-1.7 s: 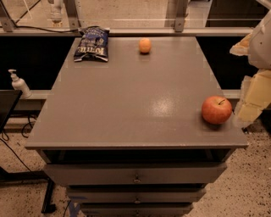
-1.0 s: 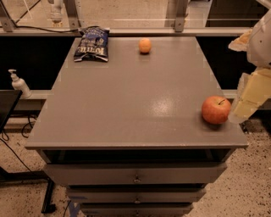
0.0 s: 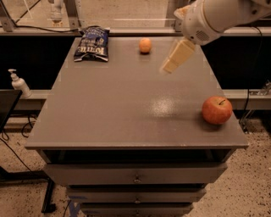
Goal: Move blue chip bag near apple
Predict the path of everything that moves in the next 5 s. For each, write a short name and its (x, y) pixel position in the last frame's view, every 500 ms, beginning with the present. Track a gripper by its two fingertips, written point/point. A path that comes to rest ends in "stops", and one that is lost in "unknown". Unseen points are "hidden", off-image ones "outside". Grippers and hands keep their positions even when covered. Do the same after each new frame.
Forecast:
blue chip bag: (92, 44) (92, 44) (92, 44) (92, 44) (92, 44) (92, 44) (92, 44) (93, 43) (95, 41) (98, 40) (101, 42)
robot gripper: (163, 72)/(175, 14) (135, 61)/(151, 9) (113, 57)/(131, 13) (97, 59)/(116, 22) (91, 64)/(108, 30) (89, 63)/(107, 30) (87, 61)/(104, 31) (85, 55)/(100, 34) (89, 48)/(98, 38) (94, 43)/(98, 39) (95, 39)/(99, 35)

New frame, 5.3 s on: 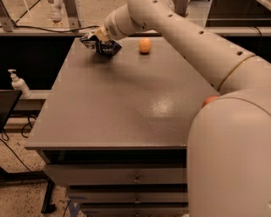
blue chip bag: (102, 43) (113, 46) (125, 49) (137, 56) (151, 71) (162, 79) (171, 84) (172, 88) (173, 91) (181, 93) (184, 94)
robot gripper: (95, 34)/(100, 31) (106, 35)/(111, 32) (118, 36)/(122, 32) (129, 42)/(133, 38) (141, 60)/(146, 56) (155, 72)/(159, 68) (164, 83)/(169, 78) (162, 93)/(167, 88) (162, 100)/(167, 94) (169, 100)/(175, 94) (172, 100)/(178, 94)

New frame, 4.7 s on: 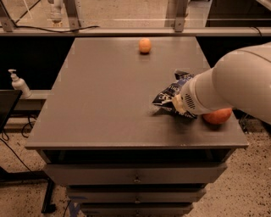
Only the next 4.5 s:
robot gripper: (172, 100)/(177, 94) (173, 99)/(178, 93) (167, 102)/(179, 89) (158, 108)/(183, 82) (162, 104)/(194, 79) (177, 92)/(209, 77) (183, 84)/(214, 72) (180, 77)/(211, 65) (176, 59)/(205, 48) (175, 47)/(202, 36)

